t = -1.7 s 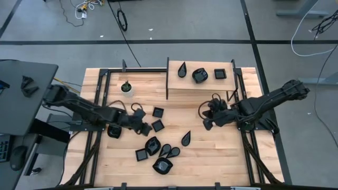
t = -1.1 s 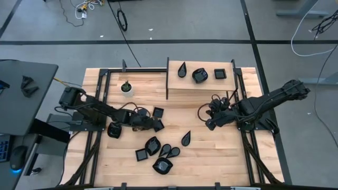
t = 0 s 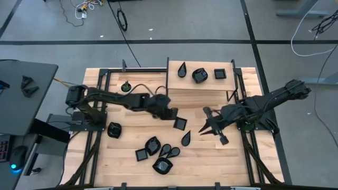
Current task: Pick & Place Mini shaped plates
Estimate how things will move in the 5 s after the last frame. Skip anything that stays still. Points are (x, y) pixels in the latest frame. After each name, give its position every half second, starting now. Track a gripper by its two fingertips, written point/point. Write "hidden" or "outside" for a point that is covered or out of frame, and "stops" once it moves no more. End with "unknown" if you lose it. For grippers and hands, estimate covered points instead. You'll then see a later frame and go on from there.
black square mini plate: (180, 124) (190, 128) (190, 127) (195, 129) (206, 122) (222, 84) (221, 76) stops
robot's left gripper: (177, 120)/(177, 120) (188, 123)/(188, 123) (188, 123)/(188, 123) (190, 121)/(191, 121) (190, 115)/(192, 116) (191, 124)/(192, 126) (191, 121)/(193, 123) stops
robot's right gripper: (200, 135)/(199, 133) (198, 136)/(194, 131) (195, 132)/(194, 130) (196, 136)/(195, 136) (207, 132)/(207, 131) (222, 85)/(222, 85) (221, 75)/(221, 75) (220, 76)/(220, 73) (223, 79)/(224, 75) (227, 71)/(227, 70) (226, 73)/(226, 73)

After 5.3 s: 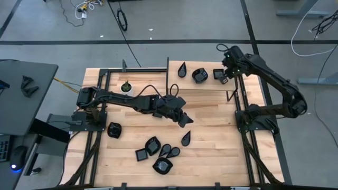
black leaf-shaped mini plate: (153, 146) (153, 146) (153, 146) (153, 146) (153, 146) (153, 146) (153, 146) (153, 146) (153, 146) (156, 145) (169, 133)
robot's left gripper: (192, 120)/(193, 122) (191, 121)/(193, 122) (190, 122)/(191, 123) (158, 135)/(160, 137) (145, 147)/(151, 150) (147, 143)/(151, 144) (147, 142)/(152, 144) (146, 138)/(150, 139) (149, 139)/(152, 140) (151, 140)/(151, 140) (163, 131)/(163, 131)
robot's right gripper: (227, 74)/(227, 74) (227, 75)/(227, 75) (229, 77)/(229, 77) (224, 86)/(224, 86) (214, 90)/(215, 90) (205, 98)/(205, 97) (201, 100)/(201, 99) (200, 102)/(200, 102) (200, 101)/(200, 101) (200, 101)/(200, 101) (200, 106)/(200, 105)

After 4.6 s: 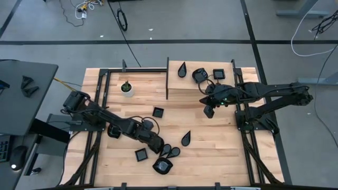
black leaf-shaped mini plate: (156, 145) (172, 130) (179, 119) (178, 119) (178, 120) (178, 121) (178, 120) (176, 120) stops
robot's left gripper: (151, 140)/(151, 140) (166, 127)/(166, 127) (173, 114)/(173, 114) (173, 115)/(173, 115) (173, 116)/(173, 116) (171, 117)/(171, 117) (172, 116)/(172, 116) (174, 114)/(175, 115) (166, 117)/(169, 119) (151, 136)/(155, 139) (139, 132)/(143, 134)
robot's right gripper: (200, 101)/(200, 101) (200, 109)/(200, 107) (184, 115)/(186, 110) (180, 116)/(181, 114) (179, 115)/(180, 112) (180, 115)/(181, 111) (180, 113)/(180, 113) (185, 118)/(185, 118) (186, 122)/(186, 121) (184, 118)/(186, 115) (178, 121)/(182, 116)

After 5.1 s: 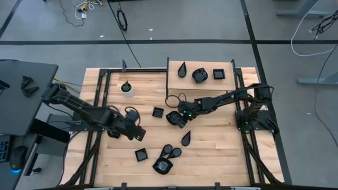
black leaf-shaped mini plate: (174, 118) (172, 119) (171, 119) (171, 119) (170, 122) (173, 119) (191, 84) (202, 70) (200, 75) stops
robot's left gripper: (140, 130)/(143, 132) (141, 125)/(144, 128) (140, 123)/(141, 127) (141, 117)/(142, 122) (141, 117)/(142, 122) (141, 117)/(142, 122) (142, 115)/(144, 120) (143, 114)/(144, 118) stops
robot's right gripper: (178, 122)/(182, 118) (175, 131)/(179, 128) (178, 124)/(182, 123) (175, 121)/(179, 119) (175, 119)/(177, 119) (176, 127)/(176, 127) (199, 85)/(199, 85) (207, 78)/(207, 78) (204, 80)/(204, 80) (200, 75)/(203, 78) (195, 81)/(196, 80)

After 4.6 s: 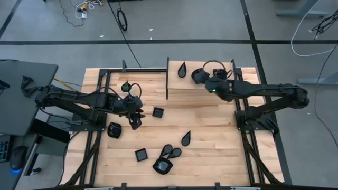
black teardrop mini plate: (186, 139) (186, 139) (186, 139) (186, 139) (184, 137) (178, 113) (180, 81) (182, 70) stops
robot's right gripper: (200, 74)/(204, 77) (190, 91)/(191, 91) (190, 134)/(191, 133) (187, 140)/(192, 139) (189, 136)/(189, 136) (182, 111)/(182, 111) (186, 67)/(186, 67) (186, 66)/(186, 66) (185, 66)/(188, 66) (179, 76)/(181, 76) (183, 76)/(183, 76)

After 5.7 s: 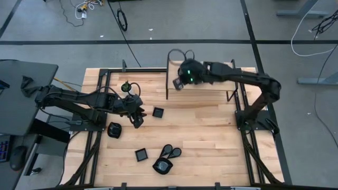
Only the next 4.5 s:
black square mini plate: (158, 112) (158, 112) (158, 112) (158, 112) (158, 113) (157, 113) (157, 113) (158, 114) (160, 120) (166, 124)
robot's left gripper: (145, 111)/(147, 115) (145, 112)/(147, 116) (152, 116)/(154, 120) (152, 112)/(155, 115) (154, 111)/(156, 112) (156, 112)/(156, 112) (151, 111)/(154, 113) (154, 113)/(156, 114) (157, 116)/(157, 116) (163, 122)/(163, 122)
robot's right gripper: (179, 77)/(179, 77) (175, 114)/(175, 113) (181, 128)/(181, 127) (183, 127)/(183, 126) (184, 125)/(185, 125) (184, 125)/(185, 124) (184, 122)/(184, 122) (184, 122)/(184, 122) (183, 122)/(183, 121) (172, 139)/(169, 133)

